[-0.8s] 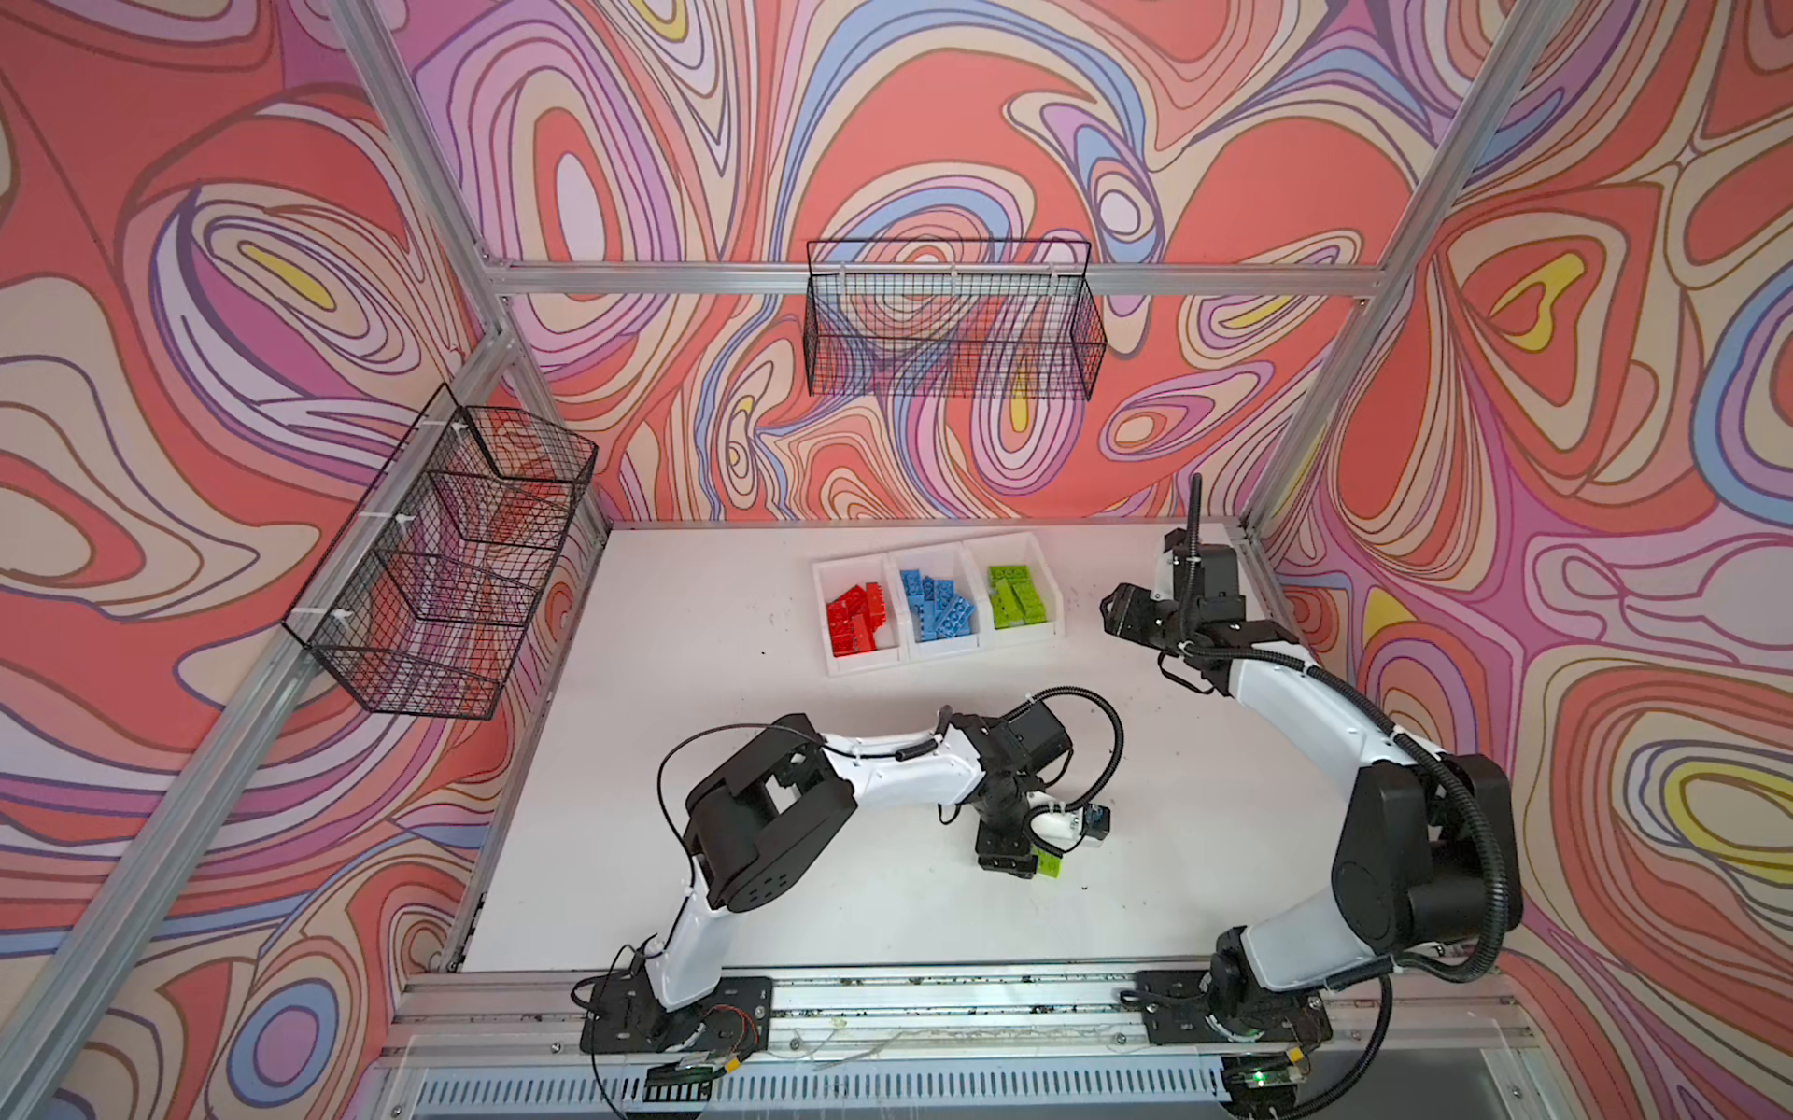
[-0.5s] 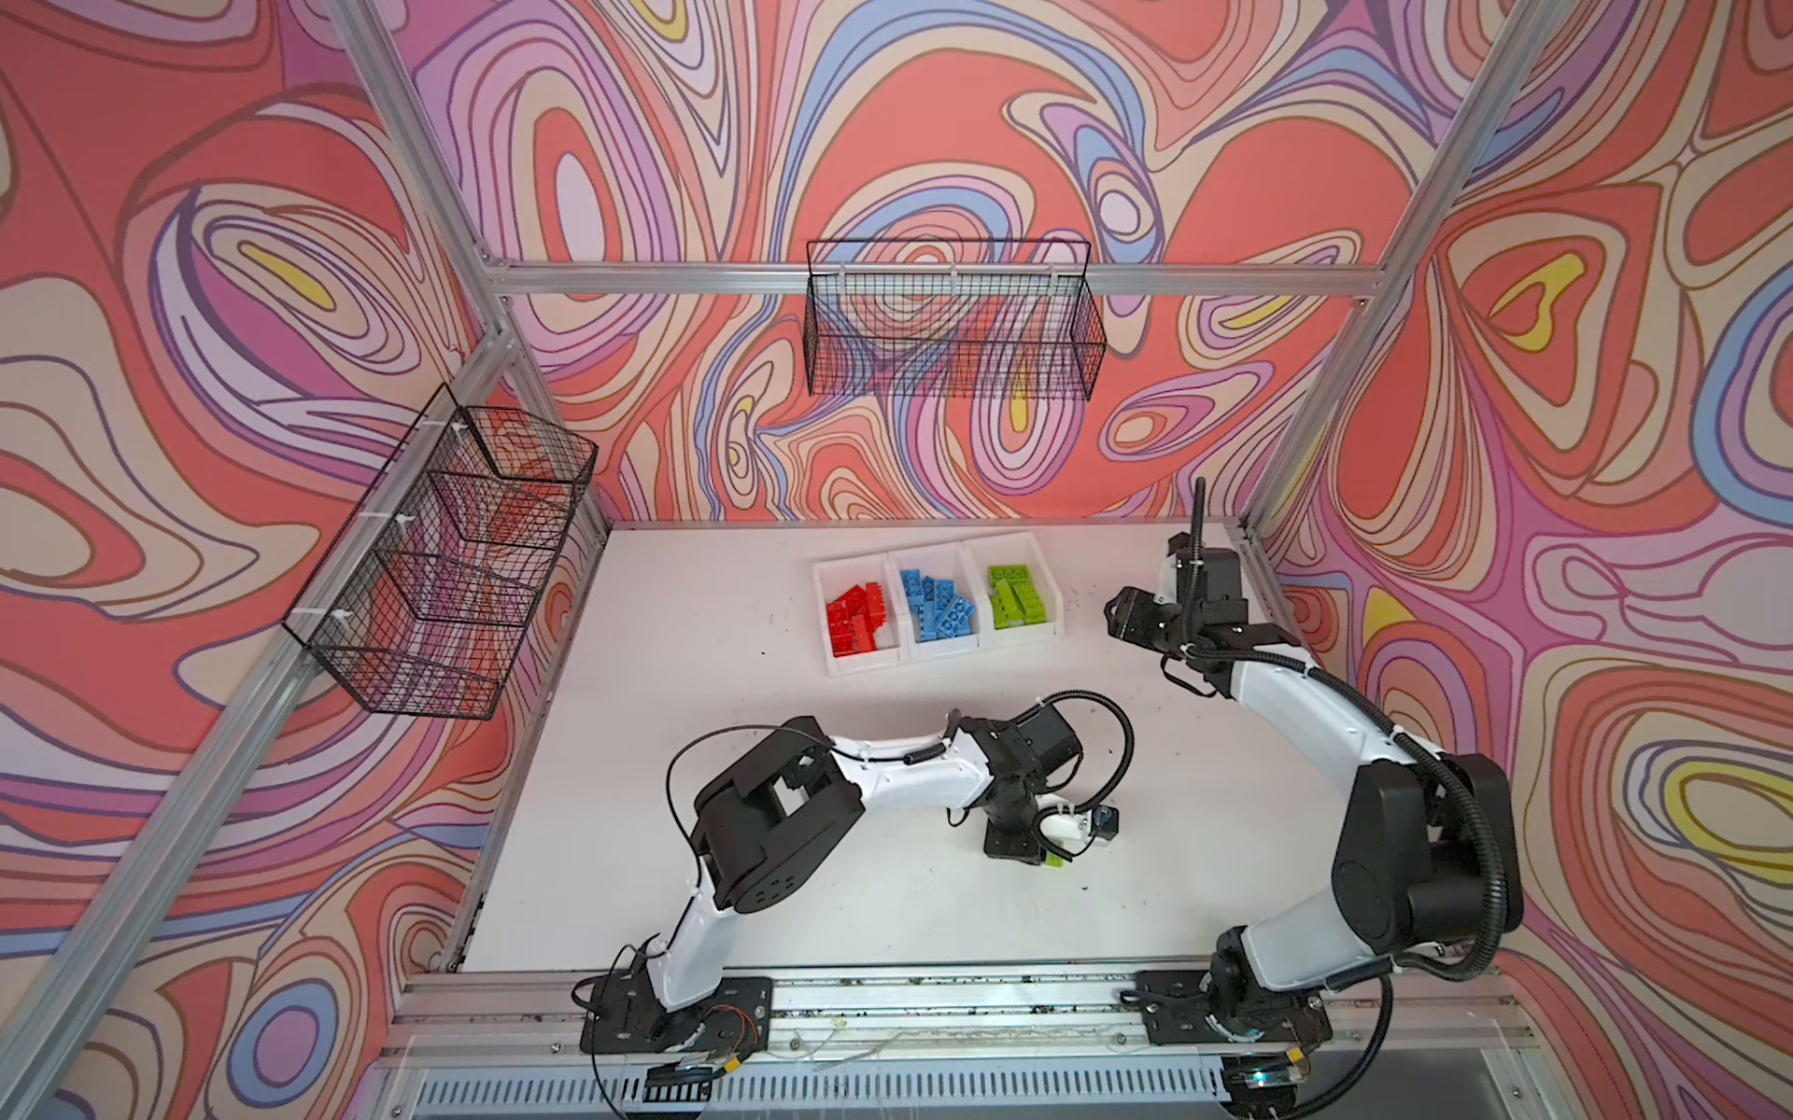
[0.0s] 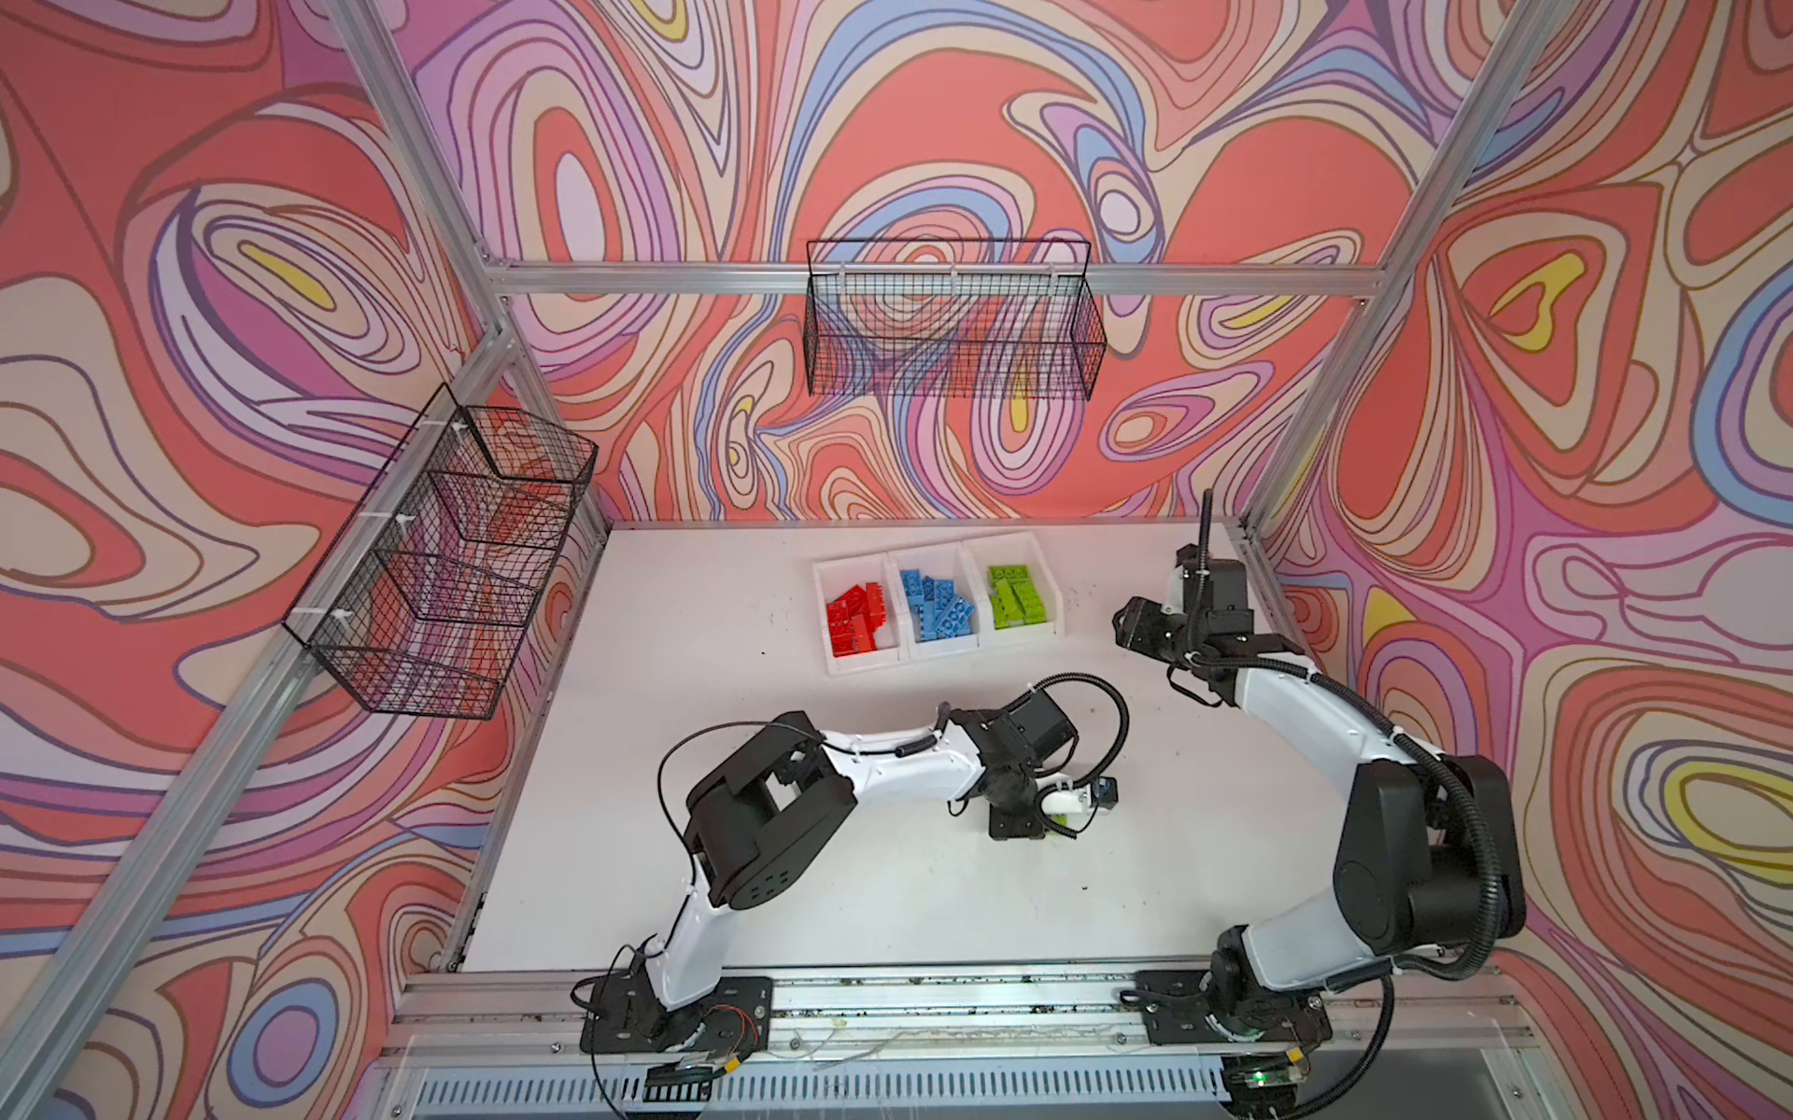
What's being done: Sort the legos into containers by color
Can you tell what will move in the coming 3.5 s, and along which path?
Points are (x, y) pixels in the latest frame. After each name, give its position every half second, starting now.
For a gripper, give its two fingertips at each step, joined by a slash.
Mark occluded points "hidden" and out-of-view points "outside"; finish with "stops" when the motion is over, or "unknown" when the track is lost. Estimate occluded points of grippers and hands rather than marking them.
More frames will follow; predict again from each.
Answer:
green lego brick: (1059, 826) (1038, 662) (1032, 596) stops
robot's left gripper: (1046, 807)/(1046, 827) (1024, 597)/(1034, 612) (1002, 541)/(1047, 579) (842, 512)/(910, 533) (681, 666)/(754, 658) (665, 689)/(734, 681) (672, 680)/(740, 674) unknown
robot's right gripper: (1116, 619)/(1150, 631) (1113, 633)/(1145, 646) (1109, 636)/(1140, 651) (1125, 626)/(1161, 641) (1187, 637)/(1231, 654) (1176, 651)/(1219, 666) (1145, 648)/(1208, 661) unknown

